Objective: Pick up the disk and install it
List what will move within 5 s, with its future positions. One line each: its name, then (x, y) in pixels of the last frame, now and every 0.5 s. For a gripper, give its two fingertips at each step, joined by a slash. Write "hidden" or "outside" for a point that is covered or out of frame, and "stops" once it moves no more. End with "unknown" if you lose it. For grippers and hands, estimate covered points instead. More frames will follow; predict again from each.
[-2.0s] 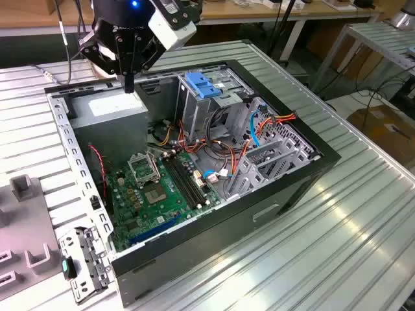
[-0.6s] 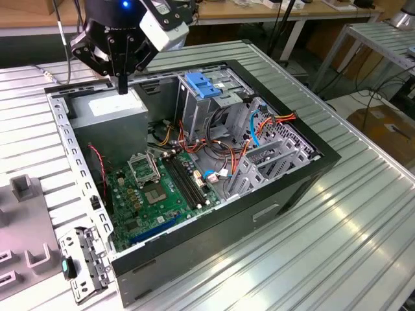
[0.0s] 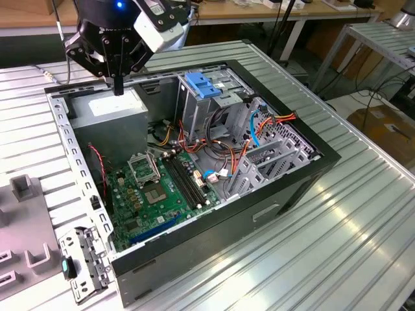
gripper: (121, 95)/(120, 95) (119, 96)/(118, 96) (116, 97)/(116, 97) (114, 97)/(114, 97) (111, 98)/(111, 98) (109, 99)/(109, 99) (107, 99)/(107, 99) (105, 100)/(104, 100) (102, 101)/(102, 101) (100, 102)/(100, 102) (98, 102)/(98, 102)

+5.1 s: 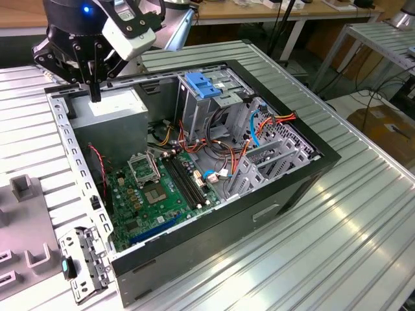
gripper: (98, 102)/(98, 102) (95, 103)/(95, 103) (91, 105)/(91, 105) (86, 106)/(86, 106) (78, 108)/(78, 108) (72, 110)/(72, 110) (66, 111)/(65, 111) (59, 113)/(59, 113) (53, 115)/(52, 115) (47, 117)/(46, 117) (41, 118)/(40, 118)

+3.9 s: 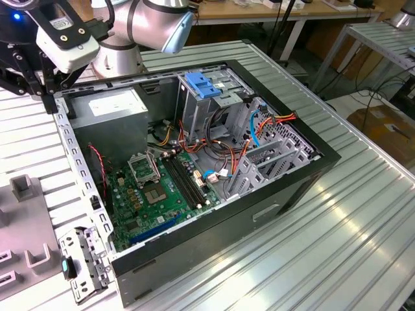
gripper: (54, 115)/(54, 115) (48, 116)/(47, 116) (42, 118)/(41, 118) (37, 119)/(36, 119) (31, 121)/(30, 121) (25, 123)/(25, 123) (19, 125)/(19, 125) (10, 127)/(9, 128) outside stops

